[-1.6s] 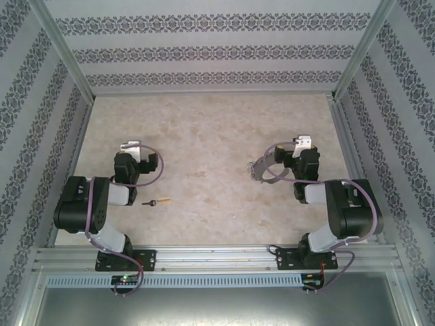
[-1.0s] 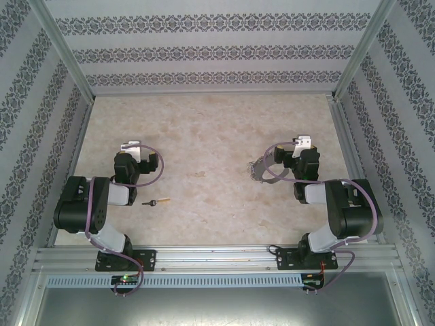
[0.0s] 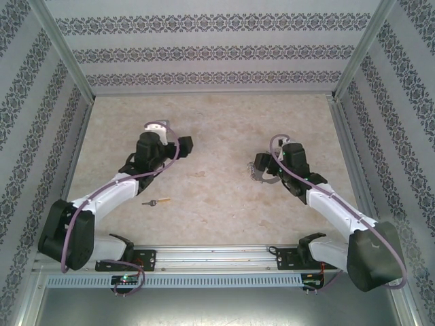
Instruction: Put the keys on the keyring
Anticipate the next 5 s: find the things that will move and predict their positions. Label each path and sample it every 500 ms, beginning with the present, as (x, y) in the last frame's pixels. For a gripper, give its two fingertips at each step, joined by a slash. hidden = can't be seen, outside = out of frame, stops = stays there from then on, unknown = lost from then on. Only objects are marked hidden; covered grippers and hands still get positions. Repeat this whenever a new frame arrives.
metal ring plate with keyrings: (270, 167) (270, 167) (271, 167) (265, 168) (240, 169) (205, 165) stops
robot's left gripper: (167, 138)/(188, 138) (186, 139)/(208, 140) (186, 142)/(207, 142) (184, 139)/(205, 139) (176, 133)/(197, 133) (170, 135)/(192, 136) (170, 136)/(193, 137) (172, 138)/(195, 139) (172, 143)/(195, 144) (164, 141)/(185, 138) (166, 141)/(187, 138)
robot's right gripper: (260, 157)/(279, 161) (253, 175)/(272, 180) (246, 169)/(265, 174) (236, 174)/(255, 178) (202, 168)/(221, 170) (172, 160)/(190, 163) (192, 143)/(212, 145) (222, 146)/(244, 148) (207, 177)/(218, 175) (206, 185)/(213, 184) (207, 183)/(214, 181)

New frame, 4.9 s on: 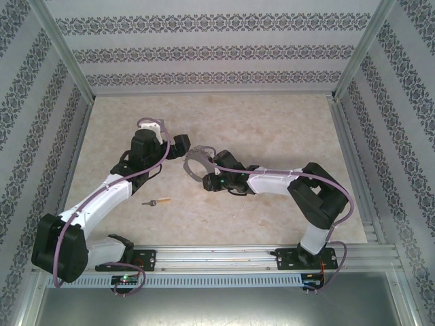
metal ring plate with keyrings: (203, 164) (203, 164) (202, 163) (202, 163) (202, 163) (202, 163) (203, 161) (229, 161) (229, 162) (231, 159) (230, 151)
robot's left gripper: (165, 141)/(186, 138) (166, 141)/(187, 138) (166, 141)/(187, 138) (167, 141)/(188, 138) (167, 141)/(188, 138) (167, 141)/(188, 138) (167, 138)/(187, 134) (178, 115)/(195, 117) (202, 122)/(210, 125) (218, 131)/(221, 134) (225, 134)/(227, 137)
robot's right gripper: (206, 183)/(213, 181) (208, 181)/(215, 179) (205, 178)/(212, 177) (206, 177)/(211, 177) (207, 177)/(211, 176) (209, 177)/(212, 177) (212, 173)/(213, 173) (229, 138)/(230, 138) (239, 138)/(239, 138) (237, 139)/(237, 138) (236, 136)/(236, 136)

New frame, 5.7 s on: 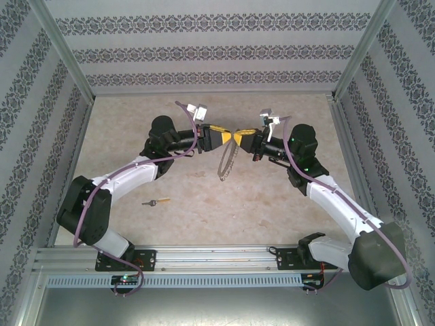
metal ring plate with keyrings: (229, 156) (231, 157) (230, 158) (230, 160) (229, 161) (227, 161) (229, 165) (229, 163) (232, 156) (231, 153) (229, 150)
robot's left gripper: (230, 133)/(231, 136) (231, 134)/(232, 136) (232, 135)/(232, 135) (231, 138)/(231, 138) (230, 139)/(230, 140) (229, 146)/(229, 146) (229, 148)/(229, 148) (226, 140)/(228, 148) (221, 131)/(226, 140) (228, 127)/(230, 134) (230, 125)/(231, 130)
robot's right gripper: (235, 135)/(235, 135) (234, 135)/(234, 135) (234, 135)/(236, 133) (254, 134)/(260, 131) (243, 147)/(247, 143) (234, 146)/(237, 142) (231, 148)/(232, 146) (232, 147)/(232, 146) (238, 141)/(238, 140) (236, 132)/(236, 131) (234, 129)/(234, 128)

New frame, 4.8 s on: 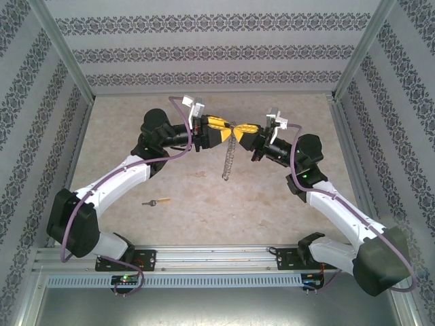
metal ring plate with keyrings: (230, 151) (229, 147) (228, 147) (229, 153) (220, 159) (223, 158) (222, 161) (223, 162) (225, 160) (227, 159) (228, 158)
robot's left gripper: (229, 125)/(230, 131) (230, 126)/(230, 129) (229, 128)/(229, 129) (229, 132)/(229, 132) (222, 139)/(222, 140) (221, 143)/(221, 144) (223, 148)/(223, 149) (224, 149)/(224, 149) (223, 140)/(224, 147) (221, 131)/(224, 137) (228, 136)/(230, 140)
robot's right gripper: (235, 129)/(235, 129) (233, 128)/(233, 128) (233, 127)/(233, 127) (243, 125)/(248, 119) (249, 138)/(254, 133) (232, 152)/(235, 146) (228, 148)/(231, 142) (227, 148)/(227, 148) (230, 144)/(230, 144) (233, 140)/(233, 140) (234, 138)/(234, 138)

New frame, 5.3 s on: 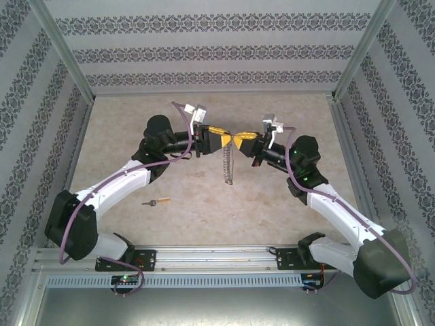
metal ring plate with keyrings: (229, 158) (232, 156) (231, 155) (230, 156) (231, 155) (232, 155) (233, 156) (230, 160) (223, 163) (221, 161) (224, 164)
robot's left gripper: (229, 135)/(230, 138) (230, 138)/(230, 140) (226, 135)/(227, 138) (226, 136)/(228, 139) (229, 137)/(230, 140) (231, 138)/(232, 140) (233, 139)/(233, 139) (230, 145)/(231, 145) (222, 148)/(222, 149) stops
robot's right gripper: (235, 137)/(235, 137) (235, 136)/(235, 135) (236, 135)/(236, 135) (236, 135)/(236, 134) (235, 134)/(236, 134) (235, 134)/(235, 134) (235, 133)/(237, 132) (261, 128)/(267, 125) (244, 147)/(250, 143) (242, 152)/(248, 149) (240, 154)/(245, 149)

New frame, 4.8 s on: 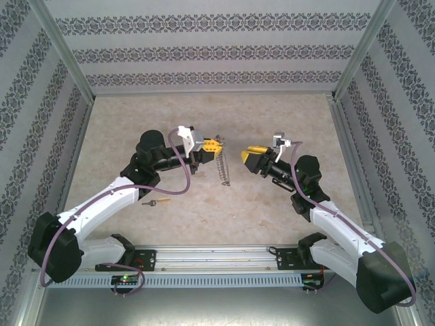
metal ring plate with keyrings: (222, 161) (227, 170) (222, 172) (220, 173) (224, 173) (227, 158) (226, 157) (223, 159) (224, 157) (225, 156) (226, 153)
robot's left gripper: (221, 147)/(221, 148) (224, 153)/(224, 153) (223, 158)/(223, 158) (223, 158)/(223, 158) (220, 148)/(222, 158) (214, 130)/(219, 139) (218, 132)/(221, 140) (221, 132)/(224, 140) (223, 132)/(226, 140) (222, 131)/(225, 139) (221, 131)/(222, 134)
robot's right gripper: (242, 152)/(248, 149) (240, 152)/(242, 145) (233, 157)/(234, 150) (226, 156)/(226, 153) (227, 151)/(227, 151) (234, 138)/(234, 138) (232, 136)/(232, 136) (229, 138)/(229, 138) (228, 139)/(229, 138) (229, 137)/(230, 136) (235, 129)/(236, 128)

